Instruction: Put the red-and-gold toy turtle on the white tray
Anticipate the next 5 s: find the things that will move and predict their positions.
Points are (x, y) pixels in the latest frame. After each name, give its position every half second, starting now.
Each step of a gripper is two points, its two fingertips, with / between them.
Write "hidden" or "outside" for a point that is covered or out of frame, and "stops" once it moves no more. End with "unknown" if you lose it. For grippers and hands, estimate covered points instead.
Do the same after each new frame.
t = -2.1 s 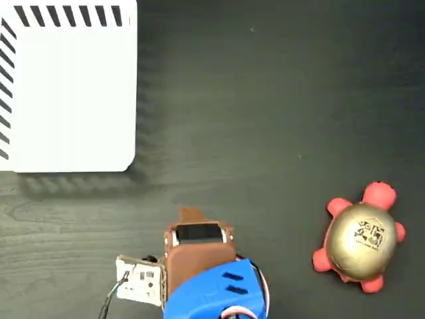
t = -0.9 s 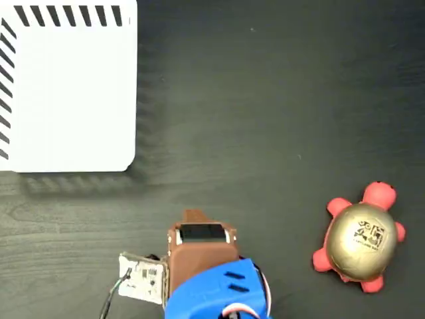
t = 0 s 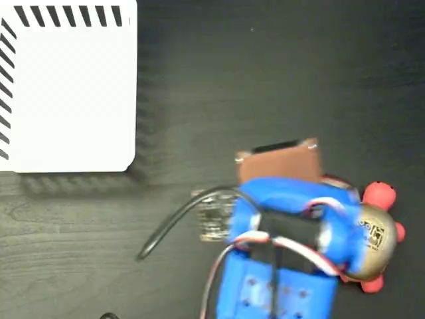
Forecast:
brown robot gripper: (278, 186)/(280, 194) (335, 206)/(340, 214) (368, 213)/(379, 230) (364, 200)/(387, 242) (359, 188)/(396, 254) (357, 183)/(398, 262) (353, 188)/(392, 264) (337, 199)/(384, 265) (336, 200)/(382, 265) (338, 202)/(381, 264) (345, 207)/(381, 262)

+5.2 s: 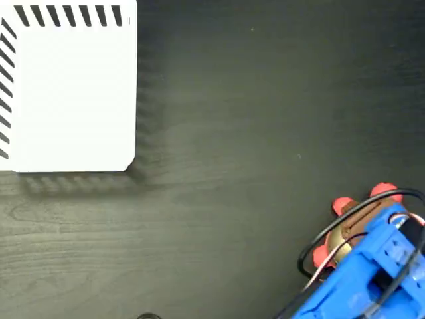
red-and-gold toy turtle: (363, 237) (343, 215) (319, 190) (276, 136) (212, 93) (128, 69) (69, 69) (61, 87) (64, 95) (67, 102) (68, 106)
brown robot gripper: (347, 209)/(381, 262) (327, 187)/(360, 242) (303, 160)/(337, 217) (263, 107)/(290, 166) (203, 61)/(216, 128) (119, 37)/(124, 104) (62, 36)/(58, 101) (60, 49)/(44, 116) (64, 39)/(43, 117) (68, 30)/(42, 119) (61, 30)/(38, 116)

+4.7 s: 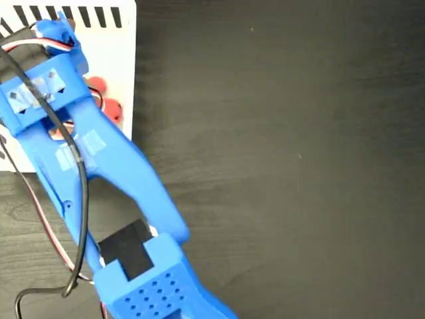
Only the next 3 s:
brown robot gripper: (70, 25)/(42, 120) (59, 36)/(41, 112) (131, 78)/(134, 96) (179, 165)/(181, 172) (187, 203)/(189, 208) (189, 209)/(191, 215) (189, 209)/(191, 215)

